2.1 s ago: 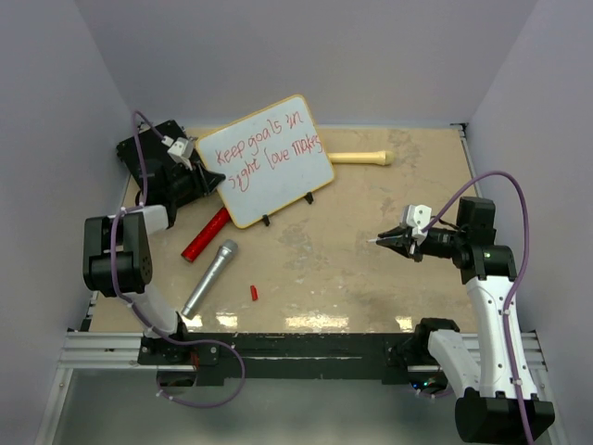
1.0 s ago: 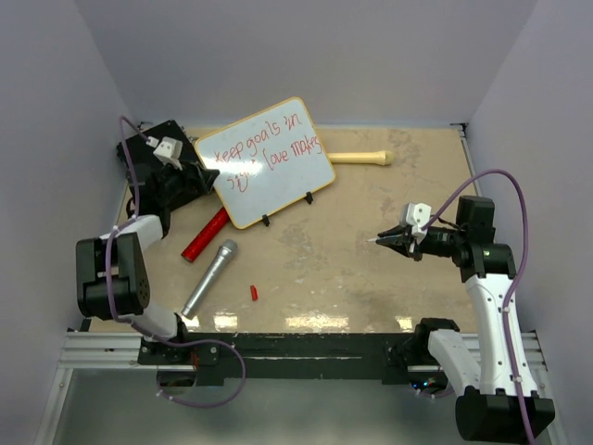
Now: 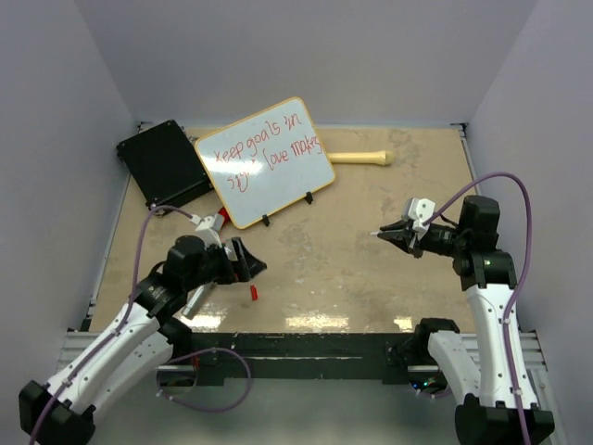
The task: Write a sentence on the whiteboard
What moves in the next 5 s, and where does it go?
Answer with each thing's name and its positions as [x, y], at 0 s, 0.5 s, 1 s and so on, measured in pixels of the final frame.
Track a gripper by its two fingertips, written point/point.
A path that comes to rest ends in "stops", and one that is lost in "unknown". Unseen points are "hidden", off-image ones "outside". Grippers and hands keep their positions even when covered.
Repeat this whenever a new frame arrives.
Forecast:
white marker pen: [390, 232] [391, 231] [391, 230] [391, 231] [391, 231] [391, 232] [376, 235] [359, 243] [355, 237] [350, 232] [342, 235]
red marker cap: [254, 293] hidden hidden hidden hidden hidden hidden [318, 267] [316, 269] [315, 270] hidden
robot's left gripper: [241, 267]/[265, 265] [253, 300]/[281, 300] [246, 289]/[261, 287] [247, 296]/[256, 296] [252, 292]/[259, 292] [255, 290]/[258, 291] [283, 271]/[286, 273] [312, 263]/[314, 265] [317, 270]/[319, 272] stops
robot's right gripper: [380, 232]/[381, 228] [380, 230]/[382, 226] [381, 230]/[382, 226] [380, 231]/[382, 227] [380, 231]/[382, 227] [381, 232]/[382, 228] [372, 236]/[372, 233] [352, 246]/[351, 244] [349, 241]/[348, 238] [345, 221]/[345, 218] [332, 237]/[333, 236]

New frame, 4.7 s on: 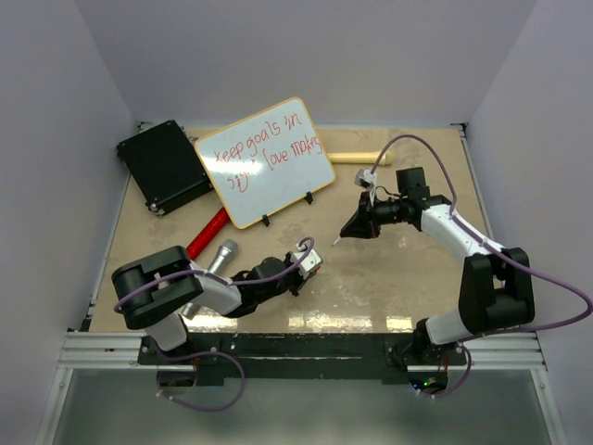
white marker pen: [347, 232] [339, 237] [336, 242] [334, 245] [331, 248] stops
robot's right gripper: [340, 233]/[341, 231] [331, 240]/[332, 239] [329, 245]/[330, 243] [327, 249]/[328, 247] [324, 251]/[324, 249] stops

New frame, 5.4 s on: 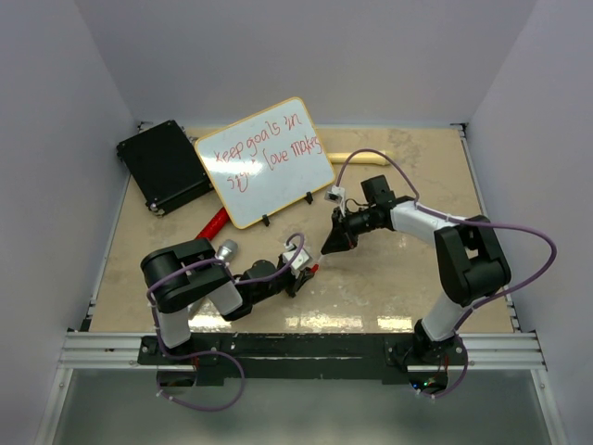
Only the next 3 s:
white marker pen: [328, 248] [327, 249] [327, 246] [328, 238] [330, 235] [343, 247] [347, 253]
red marker cap: [313, 271] [314, 271] [315, 265] [314, 257] hidden [329, 261] [331, 264]
robot's left gripper: [311, 270]/[313, 272] [312, 270]/[314, 272] [315, 263]/[317, 265] [314, 248]/[316, 251] [312, 243]/[319, 252] [274, 229]/[299, 248] [211, 184]/[246, 188]
robot's right gripper: [322, 251]/[322, 249] [322, 253]/[322, 251] [318, 254]/[319, 252] [315, 243]/[315, 241] [318, 242]/[319, 240] [335, 239]/[346, 222] [390, 169]/[426, 152]

